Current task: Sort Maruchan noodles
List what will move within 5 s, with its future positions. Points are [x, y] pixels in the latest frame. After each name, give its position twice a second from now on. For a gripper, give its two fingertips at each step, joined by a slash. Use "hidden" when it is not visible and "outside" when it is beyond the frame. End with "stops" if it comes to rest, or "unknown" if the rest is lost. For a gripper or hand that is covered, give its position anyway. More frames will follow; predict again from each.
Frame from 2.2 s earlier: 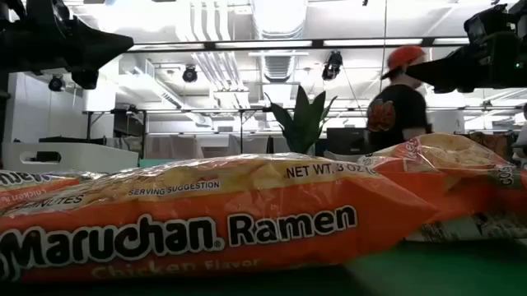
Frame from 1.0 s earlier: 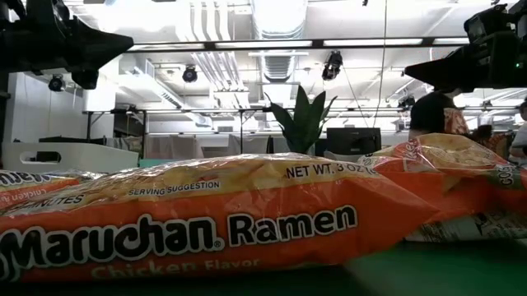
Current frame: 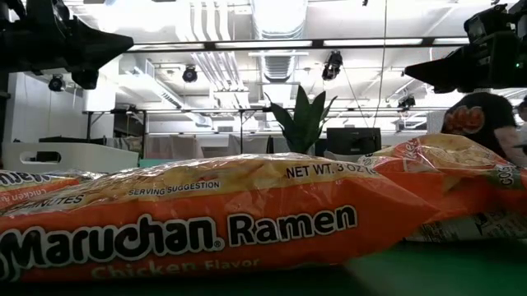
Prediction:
robot's left gripper: [133, 43]/[133, 43] [133, 43]/[133, 43] [133, 43]/[133, 43] [127, 24]/[127, 24] outside outside outside outside [187, 30]/[187, 30] [219, 81]/[219, 81] [248, 138]/[248, 138]
robot's right gripper: [403, 86]/[403, 86] [403, 86]/[403, 86] [403, 86]/[403, 86] [403, 85]/[403, 85] [403, 85]/[403, 85] [398, 72]/[398, 72] [388, 61]/[388, 61] [358, 58]/[358, 58] [348, 86]/[348, 87] [354, 119]/[354, 119] [376, 126]/[376, 126]

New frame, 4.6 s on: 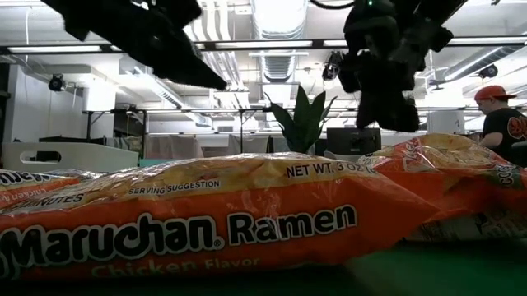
orange chicken ramen packet: hidden hidden hidden hidden [300, 167] [300, 166] [300, 166] [297, 153] [287, 117] [266, 73] [230, 63]
robot's left gripper: [227, 89]/[227, 89] [253, 147]/[253, 147] [258, 174]/[258, 174] [250, 184]/[250, 184] [242, 192]/[242, 192] [242, 192]/[242, 192] [243, 192]/[243, 192] [239, 171]/[239, 171] [228, 77]/[228, 77] [212, 2]/[212, 2] outside
robot's right gripper: [361, 126]/[361, 126] [381, 127]/[381, 127] [374, 127]/[384, 140] [336, 137]/[362, 166] [313, 158]/[346, 190] [286, 151]/[317, 188] [278, 170]/[297, 193] [280, 155]/[284, 162] [277, 104]/[278, 107] [266, 62]/[267, 64] [237, 51]/[239, 52]

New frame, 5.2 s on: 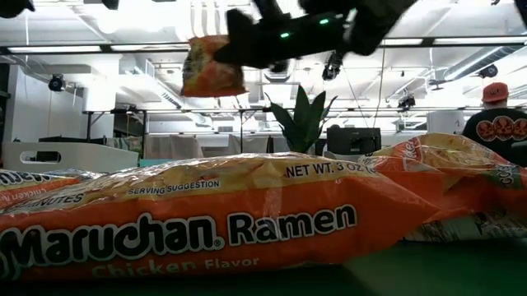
orange chicken ramen packet: [213, 67] [184, 100] [173, 121] [171, 141] [171, 151] [164, 153] stops
robot's left gripper: outside outside outside outside outside outside outside outside [181, 4]/[181, 4] [154, 65]/[154, 65] [135, 126]/[135, 126]
robot's right gripper: [216, 58]/[218, 59] [188, 90]/[190, 90] [176, 111]/[178, 111] [176, 136]/[178, 136] [174, 145]/[178, 143] [169, 146]/[176, 141] [174, 145]/[180, 141] [194, 109]/[200, 109] [243, 70]/[246, 75] [286, 97]/[291, 106] [316, 124]/[326, 136]

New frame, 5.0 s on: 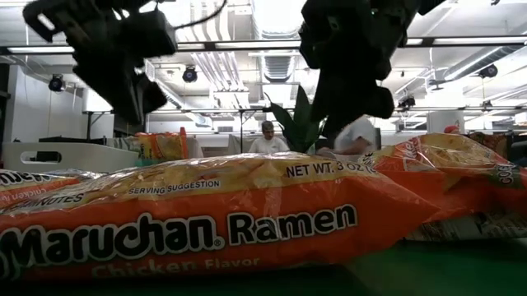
dark red roast beef ramen packet: hidden hidden hidden hidden hidden hidden hidden hidden [217, 155] [226, 131] [223, 131]
robot's left gripper: [135, 126]/[135, 126] [129, 192]/[129, 192] [187, 162]/[187, 162] [162, 152]/[162, 152] [156, 183]/[156, 183] [154, 192]/[154, 192] [161, 187]/[161, 187] [165, 185]/[165, 185] [162, 149]/[162, 149] [184, 53]/[184, 53] [196, 85]/[191, 80]
robot's right gripper: [316, 124]/[326, 136] [321, 134]/[334, 148] [282, 113]/[300, 132] [271, 142]/[300, 165] [253, 158]/[284, 182] [222, 159]/[252, 190] [217, 154]/[236, 178] [222, 161]/[228, 169] [223, 142]/[223, 142] [226, 103]/[226, 103] [226, 104]/[226, 104]

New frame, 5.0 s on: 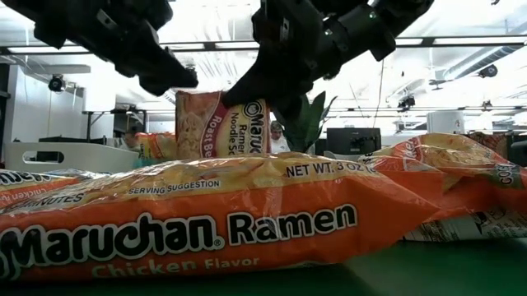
dark red roast beef ramen packet: [223, 131] [225, 135] [224, 138] [226, 136] [226, 132] [239, 122] [267, 115] hidden hidden hidden hidden
robot's left gripper: [196, 85]/[191, 80] [205, 119]/[191, 107] [202, 124]/[200, 122] [203, 115]/[202, 115] [203, 109]/[203, 109] [194, 50]/[192, 49] [181, 11]/[178, 8] [190, 18]/[188, 16] [226, 77]/[225, 76] [254, 143]/[254, 144] [263, 164]/[263, 165]
robot's right gripper: [226, 104]/[226, 104] [229, 108]/[229, 108] [239, 101]/[242, 113] [254, 103]/[262, 127] [234, 123]/[237, 133] [244, 106]/[244, 106] [274, 64]/[274, 64] [334, 44]/[334, 44] [369, 118]/[369, 118] [352, 144]/[359, 148] [323, 148]/[349, 163]

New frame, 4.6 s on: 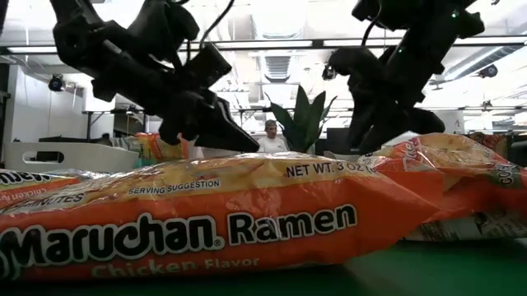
dark red roast beef ramen packet: hidden hidden [297, 172] [294, 169] [291, 162] [289, 133] [338, 104] [390, 85] [382, 120] [366, 144] [362, 162]
robot's left gripper: [258, 148]/[257, 149] [264, 167]/[264, 168] [260, 190]/[260, 192] [257, 195]/[256, 196] [256, 192]/[256, 194] [241, 154]/[241, 155] [231, 66]/[231, 66] [224, 43]/[224, 43] [222, 60]/[223, 60] stops
robot's right gripper: [349, 148]/[360, 155] [321, 155]/[350, 169] [309, 156]/[338, 171] [275, 164]/[301, 181] [284, 163]/[289, 167] [283, 124]/[283, 124] [329, 78]/[329, 79] [387, 75]/[387, 75] [379, 111]/[379, 111] [361, 123]/[362, 123] [354, 146]/[356, 145]

